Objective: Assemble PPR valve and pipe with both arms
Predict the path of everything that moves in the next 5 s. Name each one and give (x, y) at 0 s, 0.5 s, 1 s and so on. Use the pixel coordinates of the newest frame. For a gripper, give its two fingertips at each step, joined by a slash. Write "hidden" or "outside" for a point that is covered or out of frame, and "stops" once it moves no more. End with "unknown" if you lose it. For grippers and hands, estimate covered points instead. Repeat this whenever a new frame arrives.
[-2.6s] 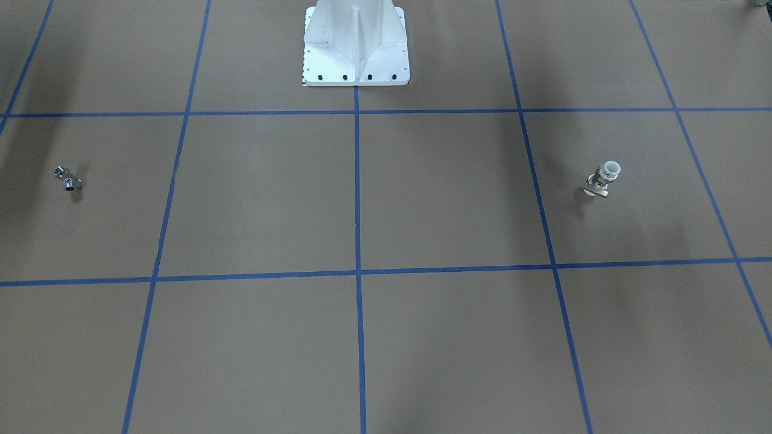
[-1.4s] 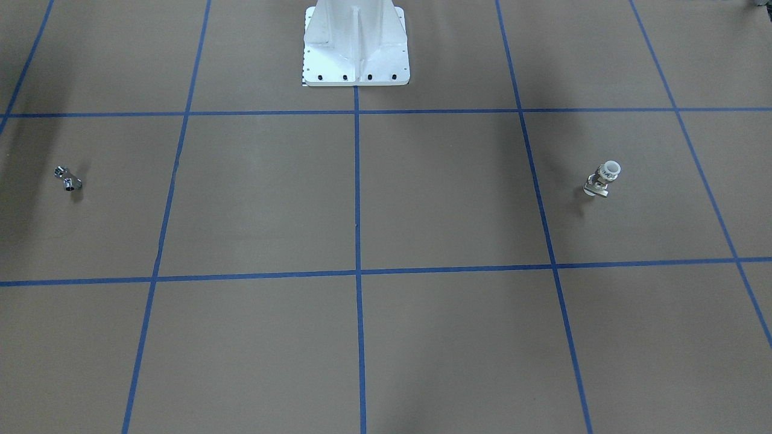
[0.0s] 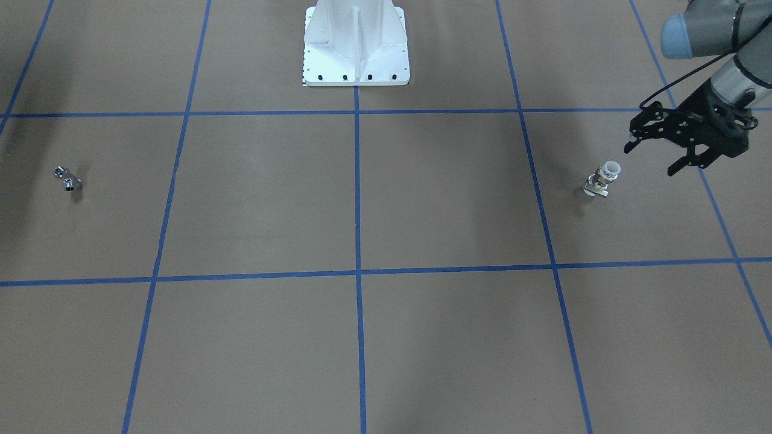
white PPR valve: (602, 180) (602, 180) (602, 180) (601, 178) (600, 176) (535, 183) (451, 190) (366, 197) (354, 200) stops
robot's left gripper: (666, 174)/(626, 153) (633, 181)/(594, 163) (626, 186)/(589, 169) (615, 190)/(596, 182) (609, 187)/(589, 179) (549, 191)/(528, 184) (441, 181)/(419, 175) (371, 200)/(349, 197) (363, 209)/(342, 205) (365, 210)/(345, 207) (371, 210)/(344, 206)

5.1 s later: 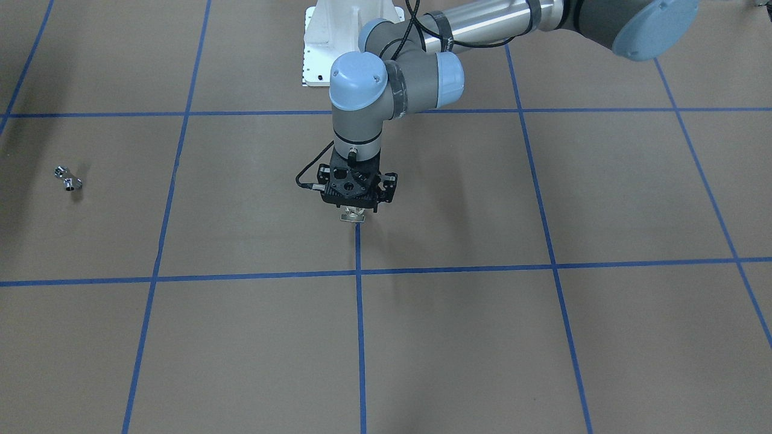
chrome pipe fitting: (69, 180) (69, 180) (69, 180) (69, 180) (69, 180) (69, 180) (69, 180) (69, 180) (70, 180) (114, 180) (170, 181)
robot's left gripper: (373, 210)/(342, 205) (385, 198)/(340, 189) (503, 175)/(455, 158) (689, 184)/(633, 160) outside/(735, 152) outside/(742, 152) outside/(742, 152) outside/(742, 152) outside/(742, 153) outside/(752, 146) outside
robot's right gripper: outside outside outside outside (45, 159)/outside (78, 164)/(34, 177) (87, 171)/(46, 183) (84, 175)/(64, 181) (83, 175)/(71, 179) (104, 185)/(91, 188) (176, 180)/(162, 181)

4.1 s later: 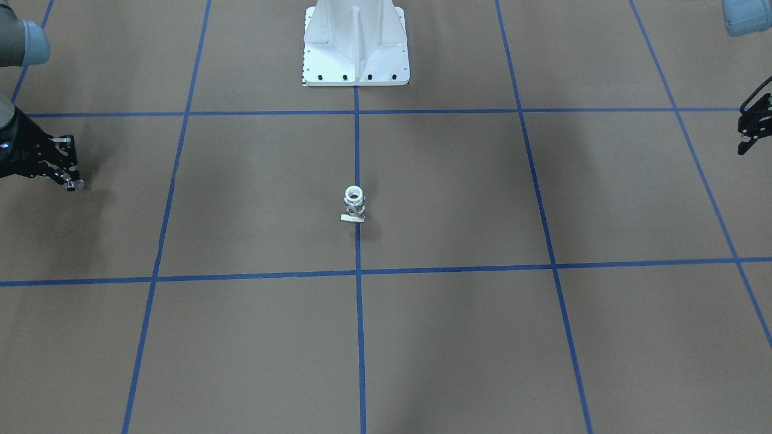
chrome pipe fitting: (70, 180) (127, 180) (184, 181) (247, 185) (311, 188) (353, 190) stops
robot's left gripper: outside/(742, 153) outside/(761, 141) outside stops
robot's right gripper: (85, 176)/(72, 180) (115, 186)/(102, 189) (203, 176)/(189, 177) (306, 180)/(292, 178) (358, 193)/(345, 190) stops

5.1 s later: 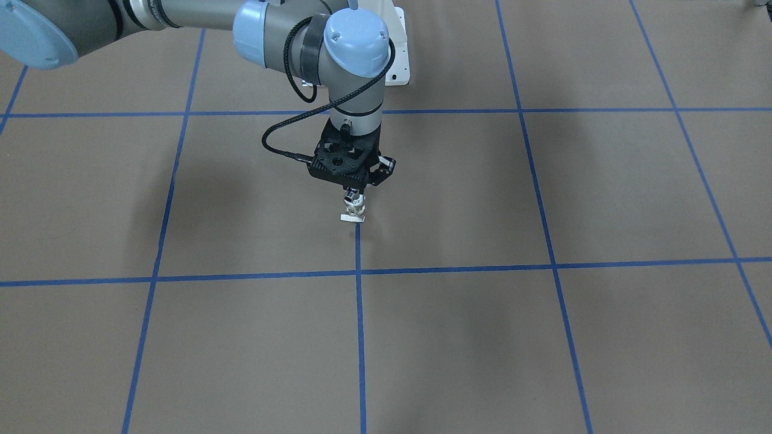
robot's right gripper: (361, 191)/(349, 187) (361, 191)/(348, 187) (361, 190)/(348, 186) (361, 190)/(348, 186) (360, 189)/(348, 186) (360, 189)/(347, 186) (371, 190)/(336, 181) (375, 184)/(331, 174) (293, 201)/(245, 194) (156, 210)/(101, 209) (19, 194)/outside

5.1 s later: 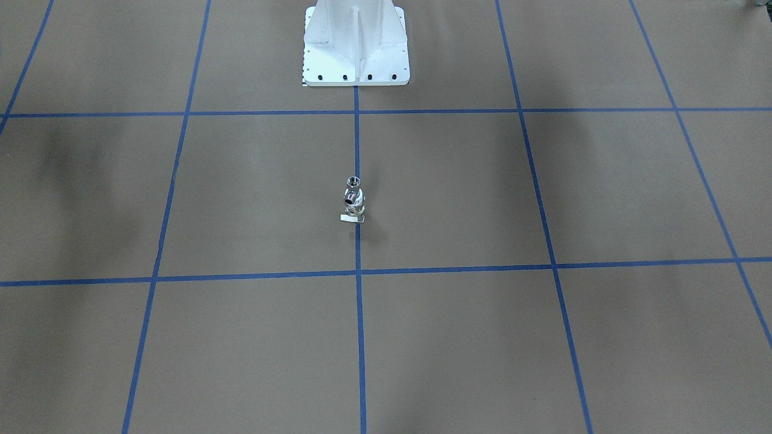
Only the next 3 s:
robot's right gripper: (3, 189)/outside outside outside outside stops

